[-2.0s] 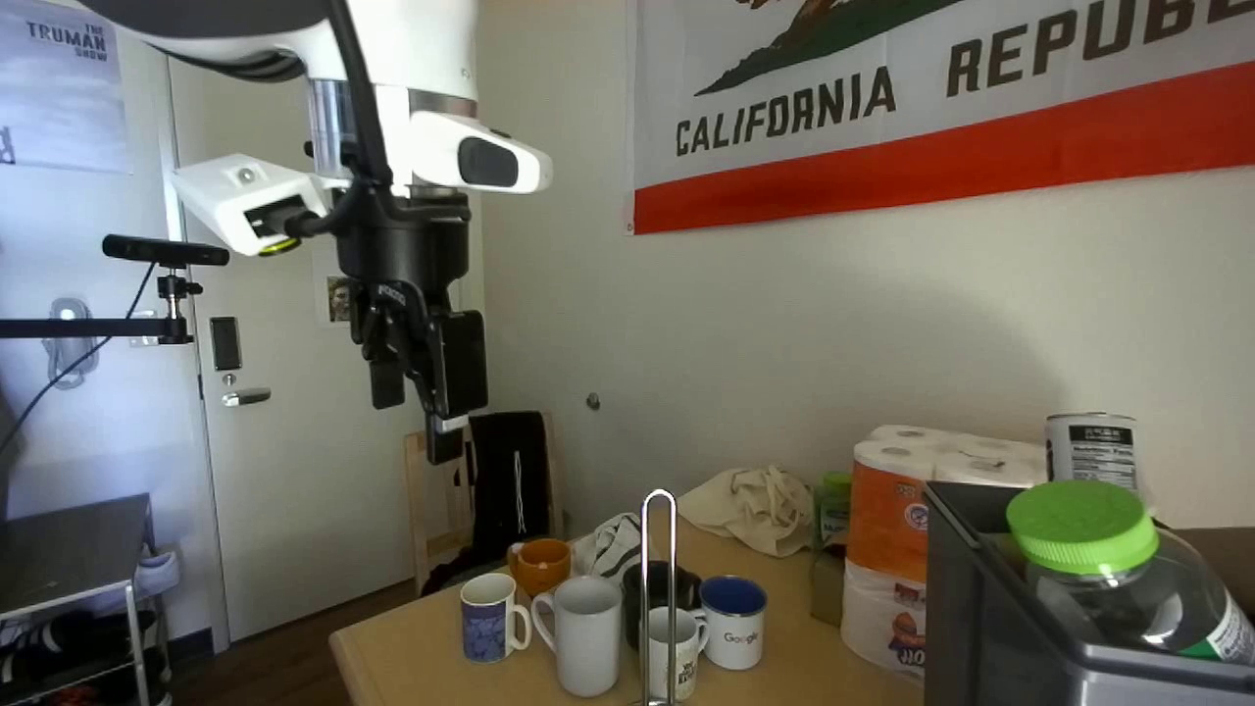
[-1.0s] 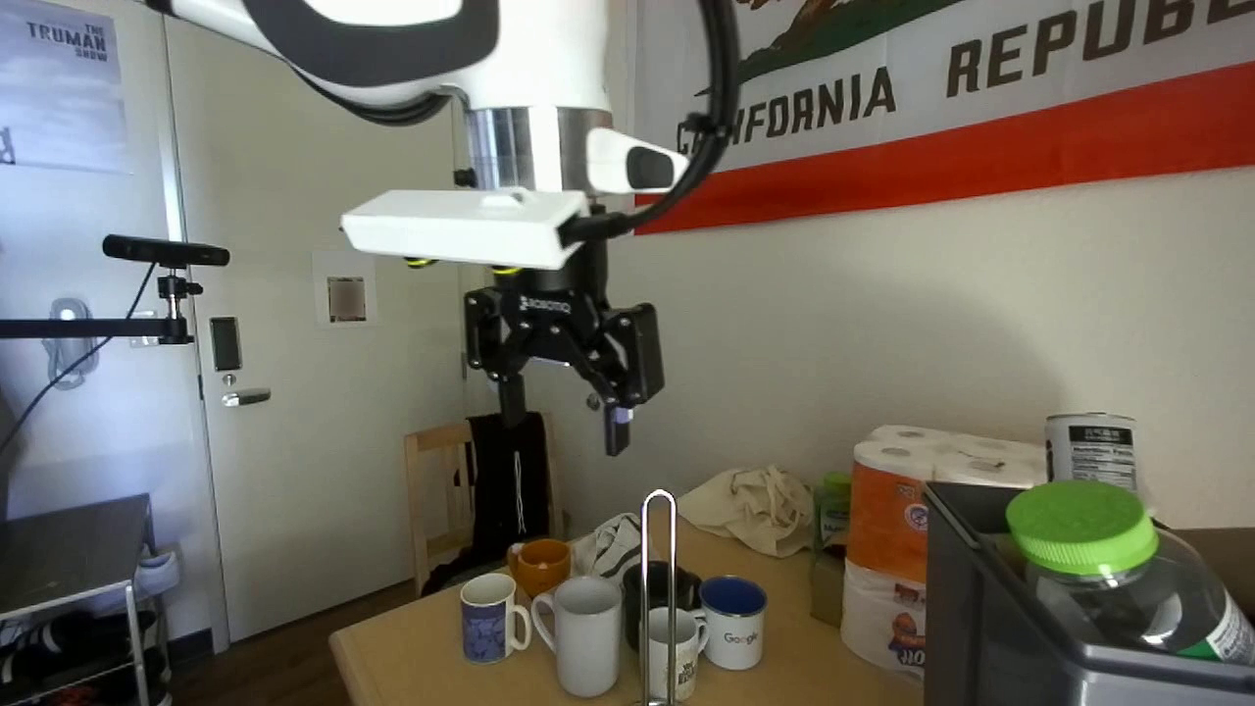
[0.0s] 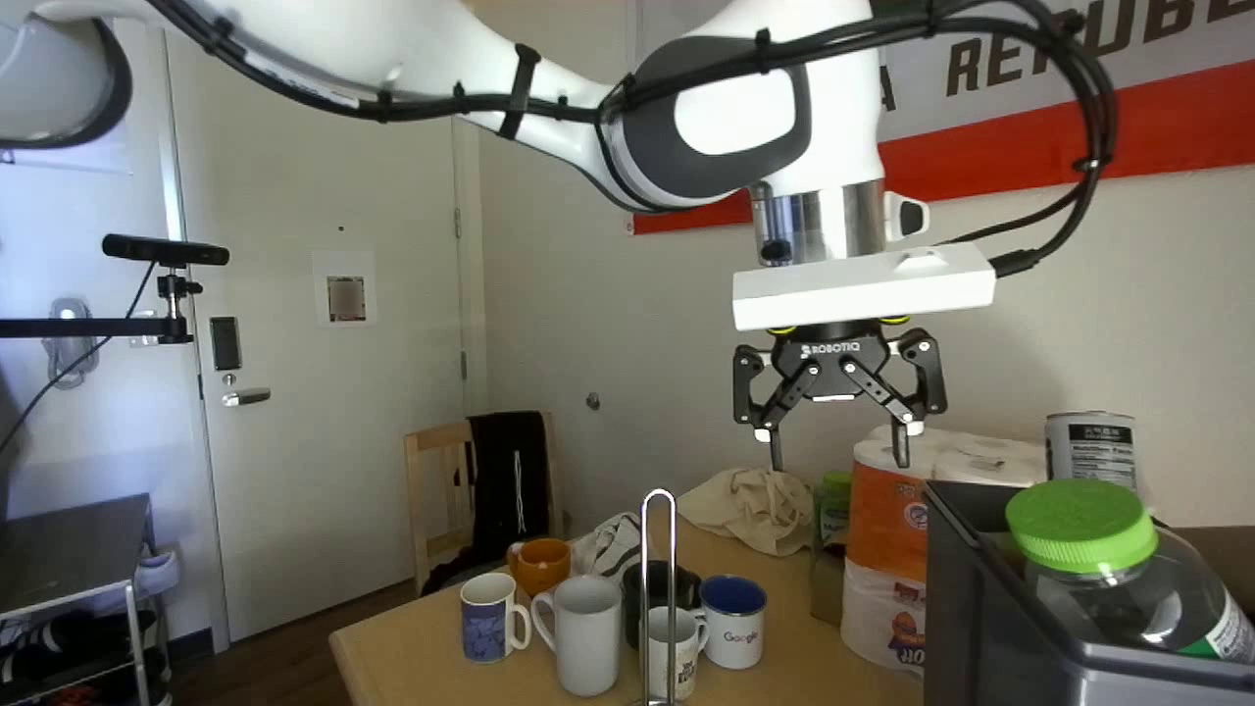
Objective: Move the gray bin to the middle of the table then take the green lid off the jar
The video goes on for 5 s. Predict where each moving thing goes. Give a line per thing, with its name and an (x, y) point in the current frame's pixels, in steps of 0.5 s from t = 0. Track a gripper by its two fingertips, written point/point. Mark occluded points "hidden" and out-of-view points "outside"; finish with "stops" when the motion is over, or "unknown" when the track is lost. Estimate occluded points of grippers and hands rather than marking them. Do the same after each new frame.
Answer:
gray bin: (1098, 618) (1098, 618) (1098, 618) (1098, 618) (1068, 615) (1036, 612) (988, 606) (937, 599) (888, 592) (839, 586) (797, 581)
green lid: (1080, 526) (1080, 526) (1079, 524) (1077, 524) (1037, 509) (995, 493) (949, 479) (903, 466) (851, 453) (799, 440) (755, 429)
clear plastic jar: (1137, 612) (1137, 612) (1135, 610) (1134, 610) (1089, 594) (1041, 576) (991, 556) (941, 535) (887, 512) (832, 489) (789, 472)
white labeled can: (1090, 467) (1090, 467) (1090, 467) (1090, 467) (1065, 463) (1037, 460) (995, 443) (950, 423) (891, 416) (830, 409) (786, 402)
cardboard tube with paper scrap: (1212, 569) (1212, 569) (1212, 569) (1212, 569) (1191, 563) (1169, 556) (1136, 538) (1100, 517) (1023, 485) (942, 452) (883, 432)
gripper: (898, 461)/(785, 466) (975, 490)/(859, 495) (1010, 528)/(894, 529) (984, 532)/(932, 532) (940, 535)/(927, 534) (899, 518)/(888, 517) (845, 479)/(835, 478) (827, 467)/(817, 467) (793, 460)/(784, 462) (743, 462)/(736, 465) (698, 458)/(691, 460)

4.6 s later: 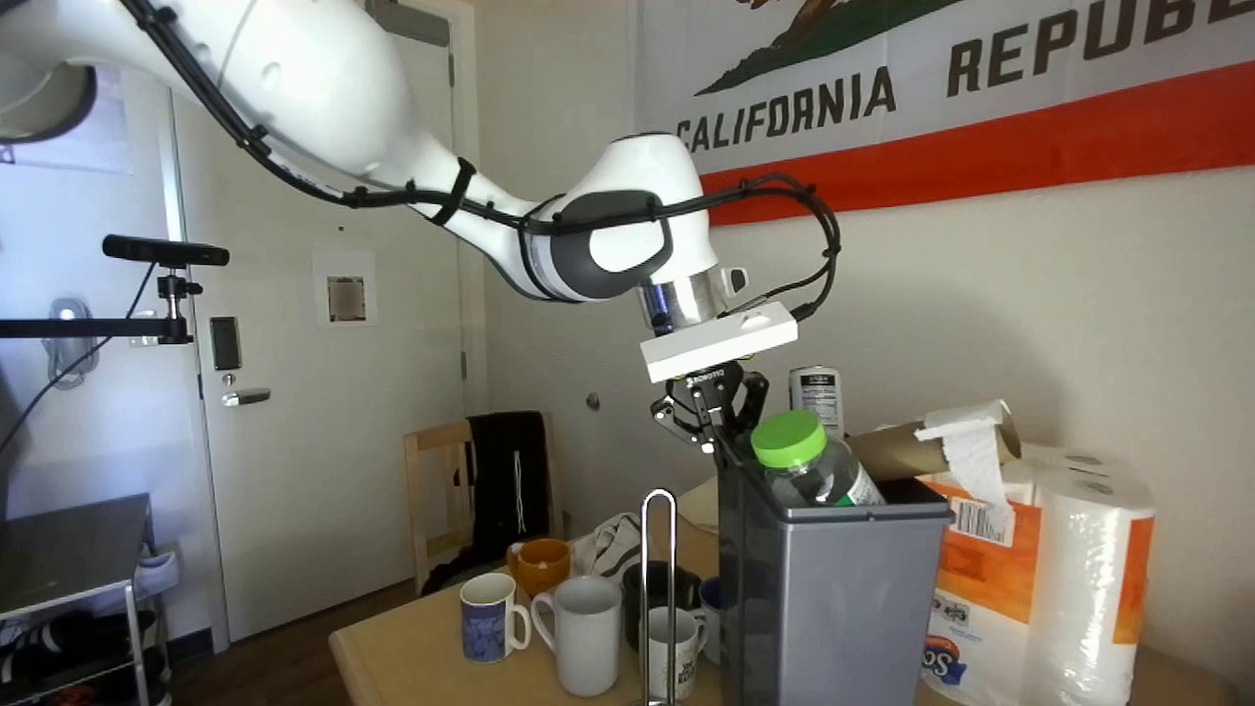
gray bin: (829, 584) (789, 581) (749, 577) (751, 578) (758, 572) stops
green lid: (788, 437) (746, 427) (704, 416) (705, 417) (726, 415) (737, 414) stops
clear plastic jar: (822, 484) (780, 469) (739, 453) (741, 454) (756, 451) stops
white labeled can: (818, 408) (778, 400) (737, 392) (736, 392) (746, 393) stops
cardboard tube with paper scrap: (926, 445) (873, 429) (820, 412) (820, 412) (837, 416) (847, 418) stops
small white mug: (673, 653) (661, 651) (649, 649) stops
gripper: (733, 462)/(725, 465) (692, 457)/(685, 459) (667, 450)/(660, 452) (665, 449)/(659, 452) (676, 447)/(639, 461) (688, 437)/(626, 460) (688, 408)/(624, 433) (684, 372)/(614, 392) (725, 333)/(646, 355) (767, 349)/(678, 369) (770, 384)/(681, 398)

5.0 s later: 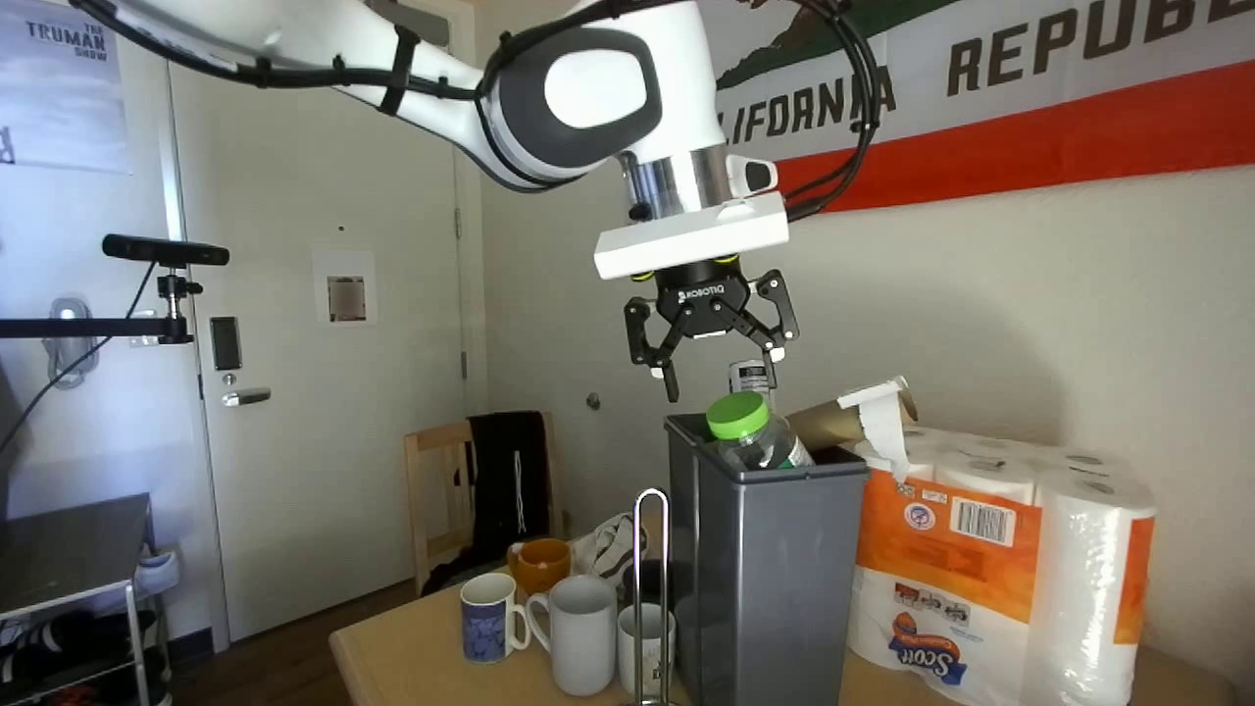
green lid: (737, 414) (737, 414) (735, 410) (735, 397) (730, 347) (662, 352) (618, 428) (567, 545) hidden hidden hidden
gripper: (770, 384)/(681, 398) (773, 414)/(686, 426) (770, 428)/(713, 438) (769, 412)/(713, 423) (763, 358)/(707, 372) (696, 366)/(638, 371) (649, 435)/(587, 427) (604, 581)/(545, 562) (514, 702)/(459, 680) outside outside

